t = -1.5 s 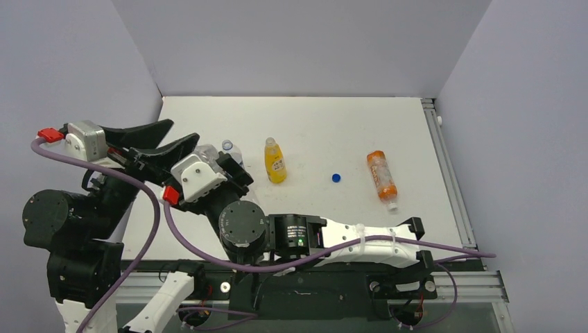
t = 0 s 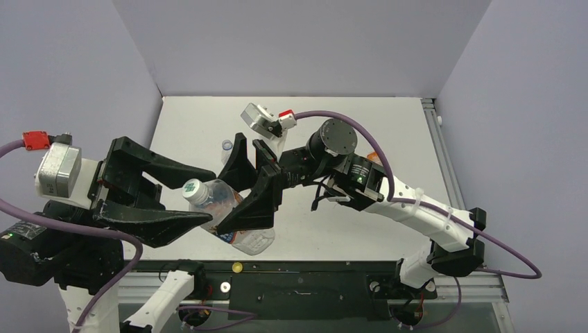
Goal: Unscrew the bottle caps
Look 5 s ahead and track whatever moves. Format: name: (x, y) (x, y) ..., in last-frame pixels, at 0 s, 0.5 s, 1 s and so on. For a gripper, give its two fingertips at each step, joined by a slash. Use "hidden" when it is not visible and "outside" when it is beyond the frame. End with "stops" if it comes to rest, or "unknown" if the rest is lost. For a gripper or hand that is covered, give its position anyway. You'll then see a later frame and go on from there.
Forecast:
large clear plastic bottle: (231, 218) (231, 211) (231, 197) (228, 186) (230, 187) (238, 205) (237, 215) (229, 213) (229, 203) (228, 190) (237, 179)
white cap with green logo: (195, 191) (195, 181) (197, 164) (198, 155) (203, 159) (210, 176) (208, 184) (196, 182) (198, 170) (199, 158) (215, 151)
robot's left gripper: (214, 181)/(211, 212) (215, 181)/(214, 193) (220, 153)/(220, 163) (217, 142)/(220, 151) (202, 123)/(221, 156) (208, 140)/(212, 188) (214, 154)/(209, 203) (216, 170)/(211, 200) (218, 167)/(217, 179) (219, 152)/(219, 163) (217, 126)/(222, 168)
robot's right gripper: (216, 227)/(205, 204) (217, 226)/(204, 204) (209, 204)/(211, 178) (198, 186)/(223, 166) (203, 185)/(229, 170) (231, 176)/(234, 150) (226, 236)/(215, 211) (214, 218)/(204, 196) (215, 214)/(205, 191) (201, 195)/(217, 168) (207, 176)/(234, 160)

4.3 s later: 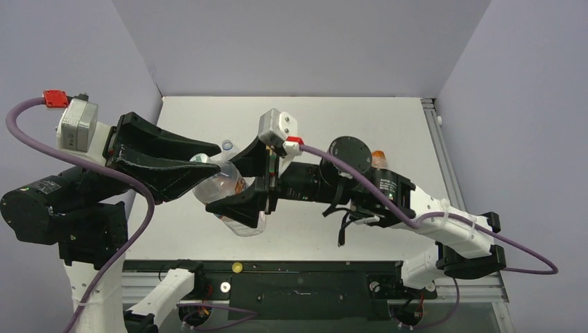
large clear plastic bottle: (230, 197) (229, 181) (253, 174) (278, 159) (225, 184) (208, 191) (207, 193) (208, 191) (210, 189) (212, 188) (221, 199)
white cap with green logo: (200, 163) (202, 152) (240, 145) (295, 113) (219, 139) (204, 147) (203, 156) (208, 157) (213, 159) (218, 162) (225, 171)
robot's left gripper: (220, 154)/(220, 165) (219, 143)/(220, 153) (210, 132)/(216, 178) (234, 150)/(235, 183) (233, 169)/(228, 208) (233, 181)/(228, 211) (235, 189)/(234, 203) (232, 179)/(236, 192) (231, 178)/(236, 190) (231, 180)/(236, 192) (241, 205)/(239, 219)
robot's right gripper: (207, 201)/(213, 174) (199, 175)/(226, 158) (239, 161)/(263, 144) (258, 156)/(265, 133) (211, 182)/(217, 156) (190, 193)/(195, 165) (195, 195)/(206, 162) (212, 160)/(231, 130) (200, 172)/(210, 158) (203, 164)/(209, 156) (215, 196)/(214, 184)

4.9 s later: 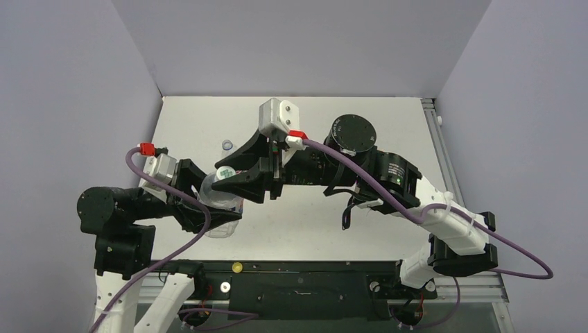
large clear plastic bottle: (221, 202) (218, 184) (204, 169) (203, 166) (218, 186) (220, 188) (215, 178) (209, 172) (214, 179) (223, 193) (216, 187)
white cap with green logo: (226, 175) (220, 155) (211, 145) (209, 143) (221, 159) (220, 156) (221, 155) hidden hidden (226, 165) (219, 157)
robot's left gripper: (242, 199)/(241, 212) (239, 180)/(241, 193) (218, 159)/(227, 169) (216, 157)/(225, 167) (235, 175)/(239, 187) (242, 186)/(243, 198) (228, 167)/(234, 178) (223, 162)/(231, 172) (223, 161)/(231, 171) (243, 190)/(244, 203) (238, 176)/(241, 188)
robot's right gripper: (213, 186)/(214, 175) (217, 181)/(231, 146) (192, 152)/(214, 133) (198, 144)/(206, 138) (210, 161)/(214, 153) (225, 192)/(229, 156) (200, 144)/(223, 123) (201, 147)/(214, 136) (206, 144)/(212, 139) (218, 173)/(219, 164) (226, 156)/(245, 127)

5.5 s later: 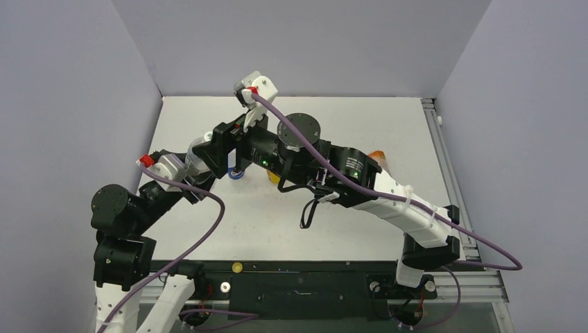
large clear plastic bottle: (200, 163) (205, 168) (213, 177) (223, 195) (218, 194) (208, 170) (201, 167) (219, 182) (222, 199) (206, 178) (196, 166)
white cap with green logo: (210, 138) (213, 140) (219, 147) (227, 164) (225, 171) hidden hidden hidden (227, 168) hidden hidden
robot's left gripper: (214, 154)/(223, 163) (212, 153)/(221, 162) (215, 155)/(224, 164) (241, 186)/(243, 198) (242, 186)/(243, 198) (222, 160)/(230, 170) (211, 157)/(221, 166) (234, 173)/(239, 184) (243, 197)/(243, 211) (225, 167)/(232, 178) (205, 152)/(215, 161)
robot's right gripper: (195, 147)/(215, 132) (194, 134)/(211, 124) (194, 133)/(202, 129) (213, 168)/(216, 159) (226, 182)/(238, 146) (202, 136)/(230, 117) (195, 139)/(203, 134) (203, 151)/(209, 144) (217, 194)/(219, 166) (208, 137)/(236, 115) (195, 142)/(210, 133)

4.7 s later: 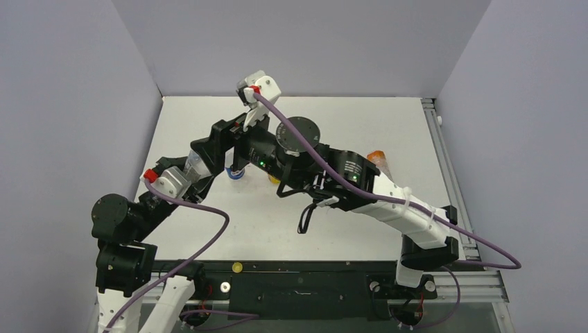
large clear plastic bottle: (198, 167) (195, 164) (196, 163) (203, 169) (216, 188) (223, 196) (215, 183) (206, 171) (213, 176) (231, 194) (232, 189)
white cap with green logo: hidden hidden hidden hidden hidden (228, 164) (220, 153) (214, 144) (229, 149) (264, 177) (281, 248)
robot's left gripper: (211, 155)/(221, 164) (205, 152)/(215, 161) (205, 153)/(215, 161) (210, 153)/(220, 162) (239, 180)/(242, 193) (243, 196)/(242, 209) (230, 171)/(236, 184) (213, 155)/(222, 165) (223, 164)/(230, 175) (247, 189)/(249, 199) (248, 183)/(249, 193)
robot's right gripper: (193, 143)/(216, 128) (193, 141)/(214, 129) (197, 138)/(213, 129) (201, 138)/(208, 133) (221, 166)/(223, 157) (225, 180)/(225, 165) (219, 134)/(243, 110) (197, 145)/(210, 136) (208, 151)/(214, 144) (246, 171)/(249, 161) (241, 169)/(254, 142)

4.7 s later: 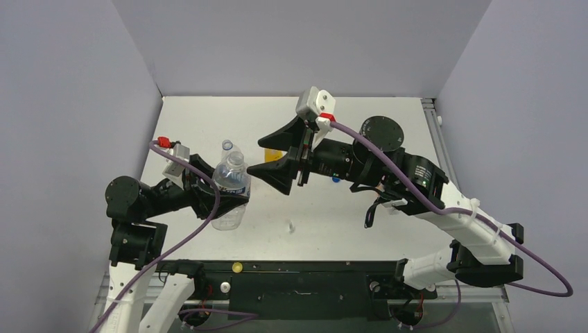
large clear plastic bottle: (231, 192) (232, 187) (235, 184) (299, 154) (310, 158) stops
white cap with green logo: (290, 227) (273, 267) stops
robot's left gripper: (247, 187)/(249, 197) (249, 181)/(250, 191) (249, 173)/(252, 203) (241, 167)/(252, 188) (223, 154)/(244, 169) (209, 152)/(233, 165) (203, 143)/(228, 156) (199, 141)/(224, 157) (208, 144)/(229, 162) (210, 146)/(229, 167) (215, 159)/(232, 183)
robot's right gripper: (247, 166)/(255, 146) (233, 169)/(247, 144) (222, 154)/(226, 148) (292, 127)/(299, 124) (302, 139)/(308, 137) (307, 137)/(313, 136) (301, 139)/(321, 138) (318, 129)/(341, 129) (378, 142)/(399, 152) (371, 169)/(390, 179) (373, 181)/(380, 186)

